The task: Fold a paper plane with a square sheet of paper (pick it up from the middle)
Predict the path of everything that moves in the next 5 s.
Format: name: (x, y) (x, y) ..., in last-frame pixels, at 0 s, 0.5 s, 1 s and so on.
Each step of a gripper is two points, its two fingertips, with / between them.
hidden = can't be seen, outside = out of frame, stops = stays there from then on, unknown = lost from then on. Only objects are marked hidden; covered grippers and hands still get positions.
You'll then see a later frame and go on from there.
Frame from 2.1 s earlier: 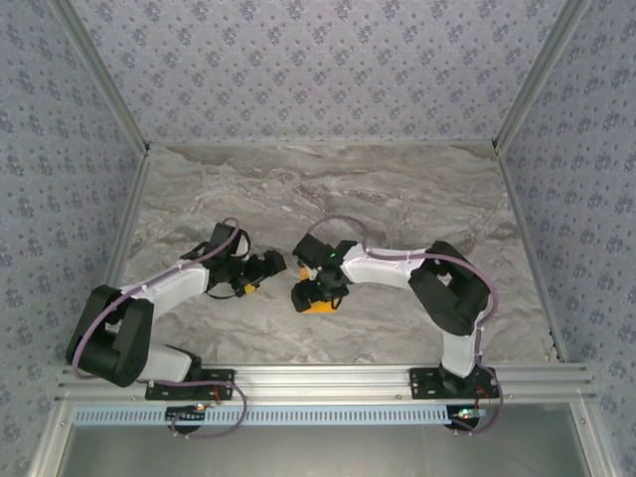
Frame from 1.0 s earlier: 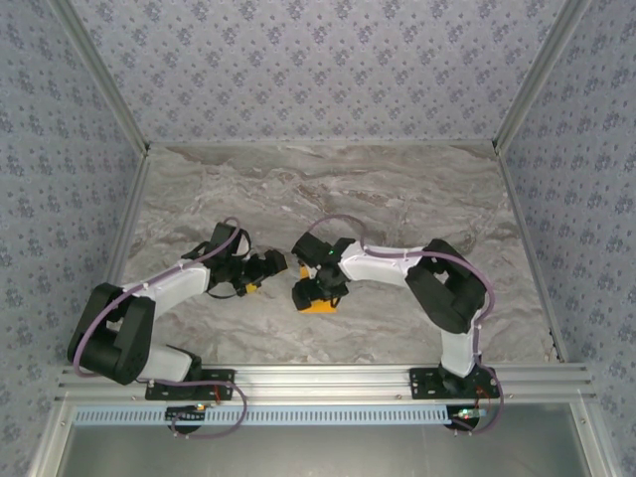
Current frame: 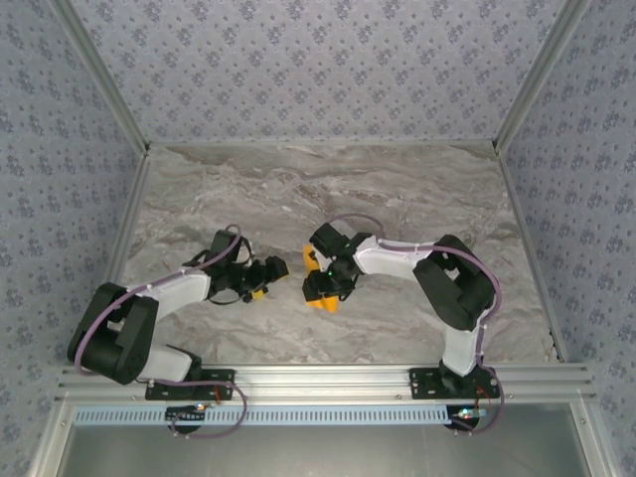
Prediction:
robot's left gripper: (268, 290)/(288, 274) (276, 291)/(292, 275) (276, 290)/(293, 274) (282, 292)/(294, 280) (281, 297)/(292, 288) (286, 299)/(297, 291) (293, 307)/(304, 299) (297, 305)/(308, 298) (300, 302)/(313, 296) (301, 303)/(314, 297) (305, 301)/(318, 296)
robot's right gripper: (313, 303)/(329, 301) (309, 301)/(326, 301) (307, 301)/(324, 301) (310, 300)/(325, 300) (328, 283)/(337, 283) (328, 254)/(332, 255) (333, 254)/(336, 255) stops

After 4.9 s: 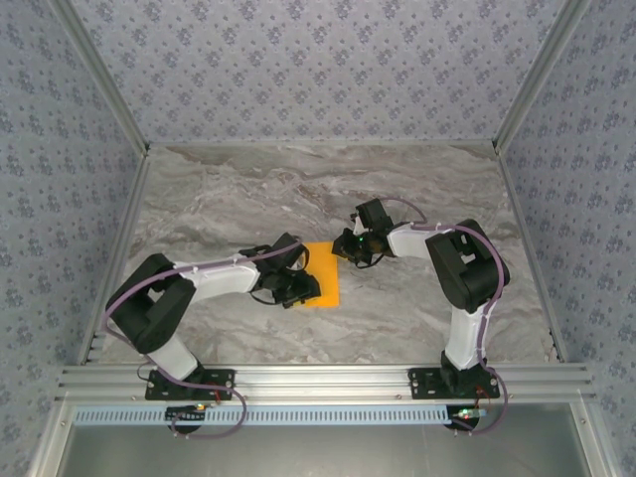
robot's left gripper: (303, 302)/(316, 296) (308, 298)/(319, 294) (308, 295)/(317, 291) (308, 289)/(318, 285) (293, 301)/(310, 295) (301, 303)/(316, 298) (300, 305)/(315, 300) (302, 305)/(315, 301) (303, 298)/(314, 294) (305, 284)/(318, 278) (305, 277)/(317, 272)

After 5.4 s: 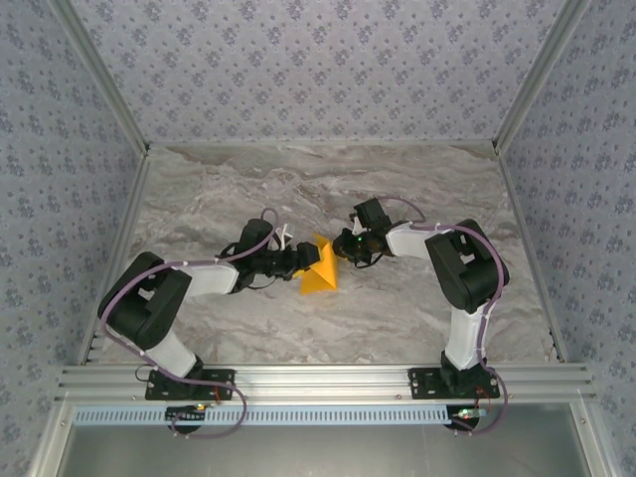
robot's left gripper: (309, 267)/(322, 257) (314, 266)/(325, 255) (309, 282)/(315, 277) (309, 284)/(314, 280) (314, 293)/(320, 289) (314, 291)/(321, 286) (317, 290)/(323, 286) (313, 295)/(318, 291) (315, 290)/(322, 286) (320, 283)/(332, 275) (315, 290)/(324, 284)
robot's right gripper: (335, 254)/(338, 255) (334, 254)/(338, 255) (337, 253)/(341, 254) (330, 278)/(330, 278) (330, 289)/(330, 289) (330, 289)/(330, 289) (333, 283)/(333, 283) (322, 286)/(322, 286) (329, 284)/(329, 284) (344, 281)/(346, 281) (328, 287)/(328, 287)

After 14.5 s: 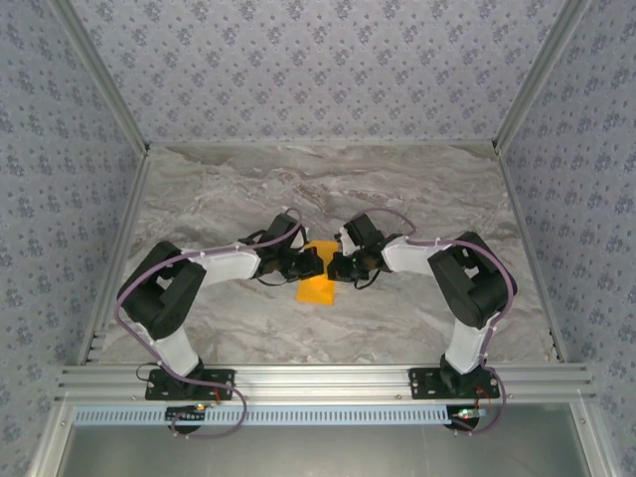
robot's left gripper: (323, 272)/(323, 272) (318, 277)/(319, 277) (302, 268)/(303, 268) (318, 269)/(319, 269) (314, 276)/(315, 276) stops
robot's right gripper: (330, 278)/(330, 278) (330, 279)/(330, 279) (331, 280)/(331, 280) (330, 279)/(330, 279) (330, 279)/(330, 279) (319, 293)/(319, 293) (323, 299)/(323, 299) (324, 299)/(324, 299) (334, 305)/(334, 305) (322, 290)/(322, 290) (334, 305)/(334, 305)

